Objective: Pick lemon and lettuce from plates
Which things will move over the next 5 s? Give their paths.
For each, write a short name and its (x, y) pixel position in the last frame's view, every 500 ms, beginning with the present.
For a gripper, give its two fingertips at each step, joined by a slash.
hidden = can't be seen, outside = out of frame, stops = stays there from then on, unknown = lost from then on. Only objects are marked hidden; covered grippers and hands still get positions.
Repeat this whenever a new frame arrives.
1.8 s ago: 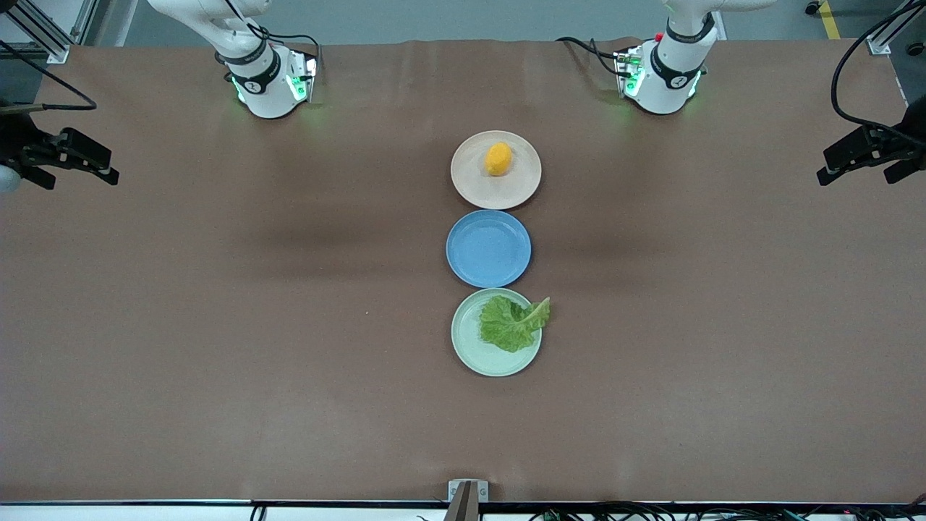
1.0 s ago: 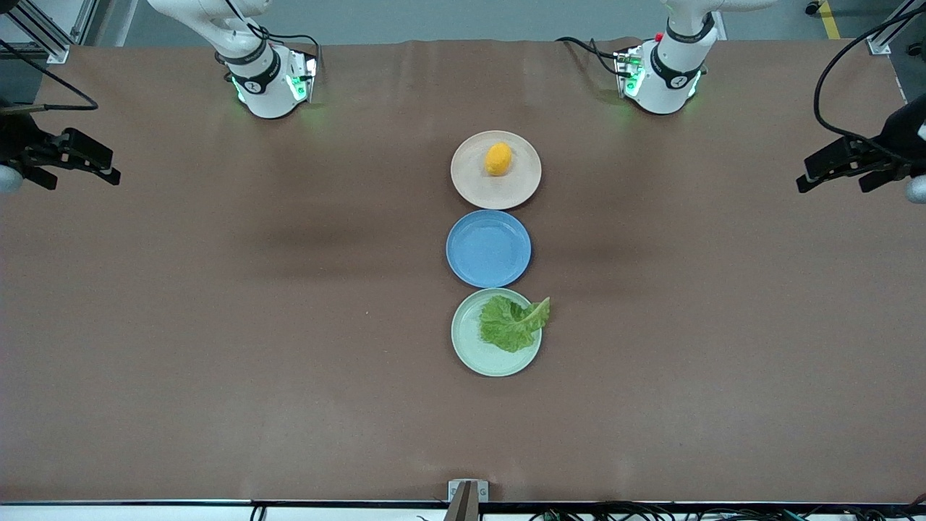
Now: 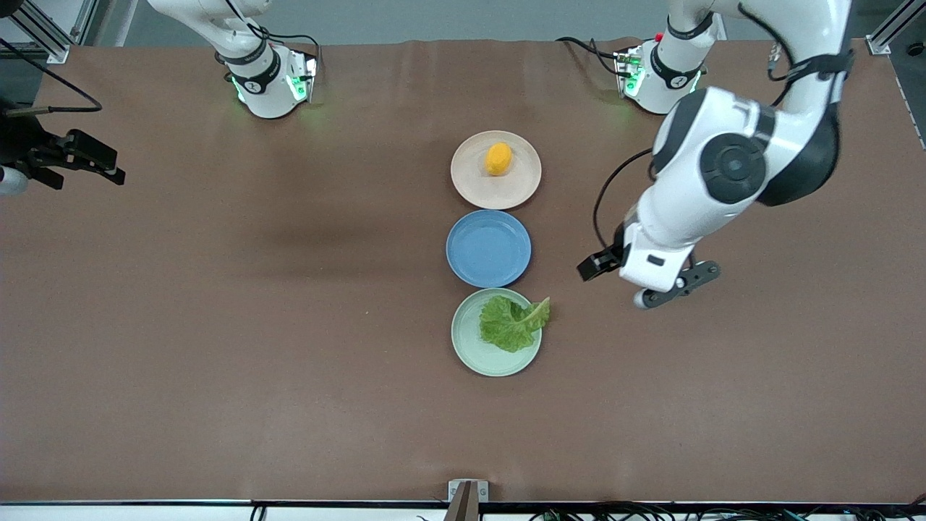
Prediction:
yellow lemon: (498, 159) (498, 159) (498, 159) (498, 159) (498, 159) (498, 159) (498, 159) (498, 160) (484, 168) (401, 203) (319, 235)
green lettuce leaf: (512, 323) (512, 323) (512, 323) (512, 323) (512, 323) (512, 325) (511, 329) (514, 327) (538, 320) (607, 304) (653, 292)
robot's left gripper: (590, 274)/(633, 254) (530, 327)/(555, 294) (500, 332)/(519, 299) (500, 327)/(519, 296) (496, 335)/(515, 305) (493, 333)/(512, 305) (497, 327)/(505, 315) (500, 324)/(501, 321) (526, 319)/(527, 316) (604, 302)/(605, 299) (650, 290)/(651, 287)
robot's right gripper: (65, 184)/(122, 180) (63, 183)/(121, 179) (105, 214)/(157, 209) (210, 216)/(258, 219) (356, 173)/(398, 188) (446, 138)/(482, 154) (475, 158)/(506, 172) (482, 156)/(511, 169) (488, 164)/(508, 174) (426, 192)/(452, 201) (297, 243)/(325, 247)

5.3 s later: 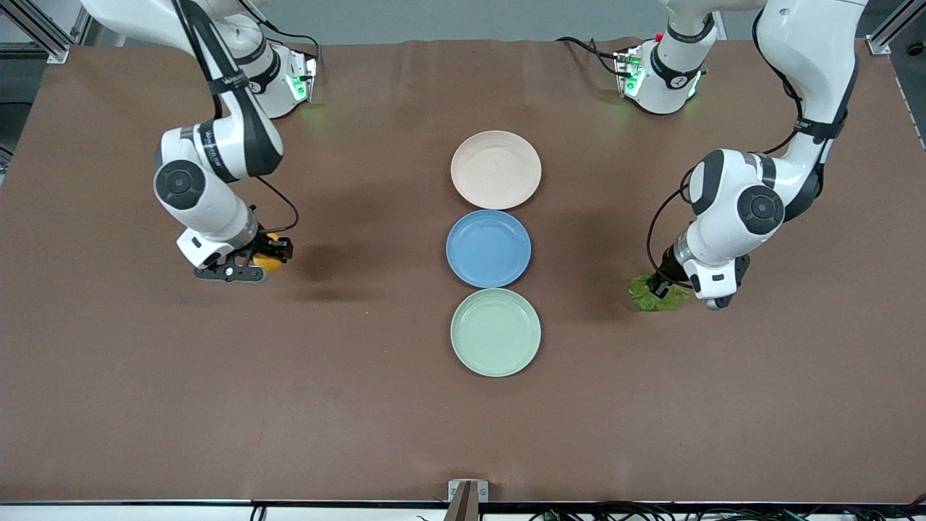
yellow lemon: (268, 253) (245, 257) (251, 260) stops
robot's left gripper: (651, 286)/(652, 283) (645, 280)/(647, 277) (647, 278)/(650, 274) (646, 291)/(658, 275) (659, 295)/(686, 274) (681, 295)/(717, 286) (723, 266)/(767, 260) (776, 213)/(829, 206) (821, 180)/(880, 176) (830, 170)/(891, 167) (829, 170)/(889, 167)
robot's right gripper: (255, 258)/(282, 259) (232, 262)/(257, 261) (239, 265)/(263, 263) (241, 267)/(266, 265) (230, 270)/(267, 266) (190, 269)/(233, 265) (126, 252)/(176, 249) (74, 249)/(129, 250) (62, 233)/(116, 235) (59, 211)/(114, 212) (63, 186)/(120, 185)

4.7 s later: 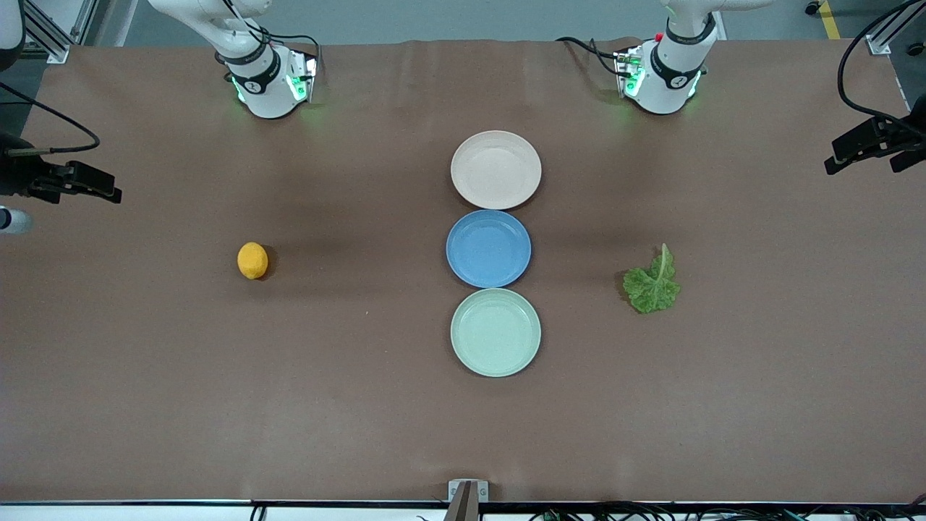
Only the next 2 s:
robot's right gripper: (61, 198)/(118, 197) (60, 177)/(117, 176) (52, 171)/(110, 170) (50, 179)/(109, 178) (54, 179)/(112, 178)

